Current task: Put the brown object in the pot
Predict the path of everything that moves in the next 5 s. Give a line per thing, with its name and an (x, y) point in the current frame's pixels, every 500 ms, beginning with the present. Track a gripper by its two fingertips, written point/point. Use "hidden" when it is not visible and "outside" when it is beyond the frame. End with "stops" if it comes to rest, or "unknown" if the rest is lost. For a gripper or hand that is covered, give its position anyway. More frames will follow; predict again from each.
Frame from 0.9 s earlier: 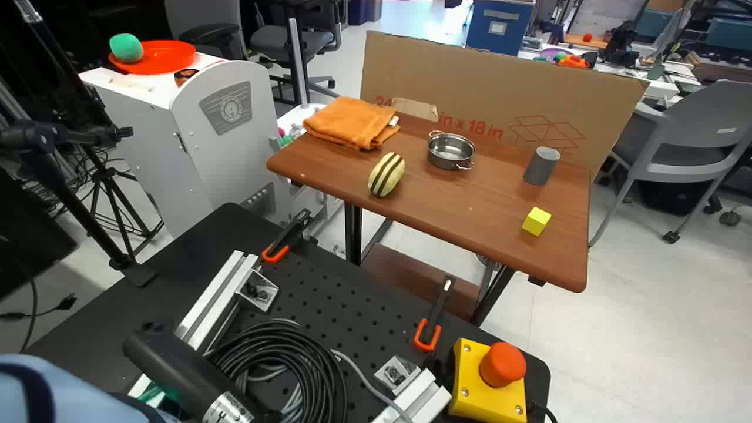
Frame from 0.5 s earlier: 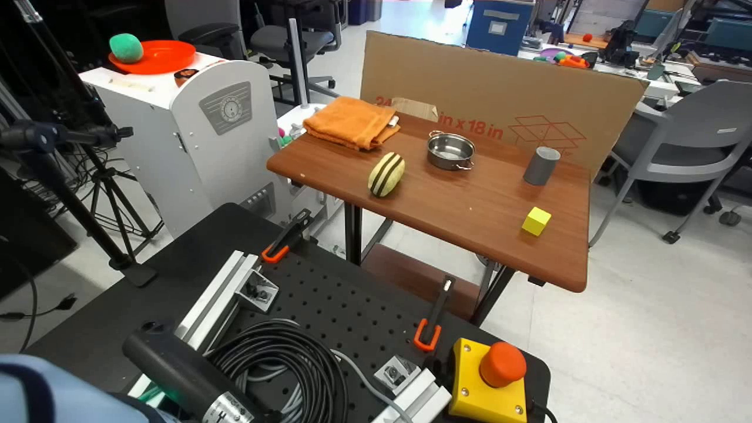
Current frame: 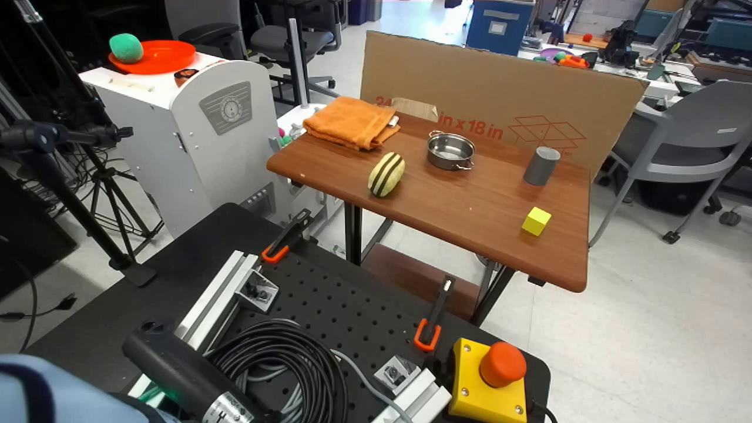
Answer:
yellow and brown striped toy: (387, 174) (387, 174) (387, 174) (387, 174) (387, 174) (391, 172) (417, 141) (440, 123) (452, 130) (453, 142) (450, 147)
gripper: (451, 6)/outside (440, 41)/(359, 27) (415, 111)/(358, 100) (416, 151)/(368, 144) (404, 174)/(362, 167) (398, 184)/(380, 181) (420, 150)/(413, 149) (445, 127)/(438, 126) (458, 140)/(451, 139) (464, 149)/(446, 146) (478, 136)/(439, 132)

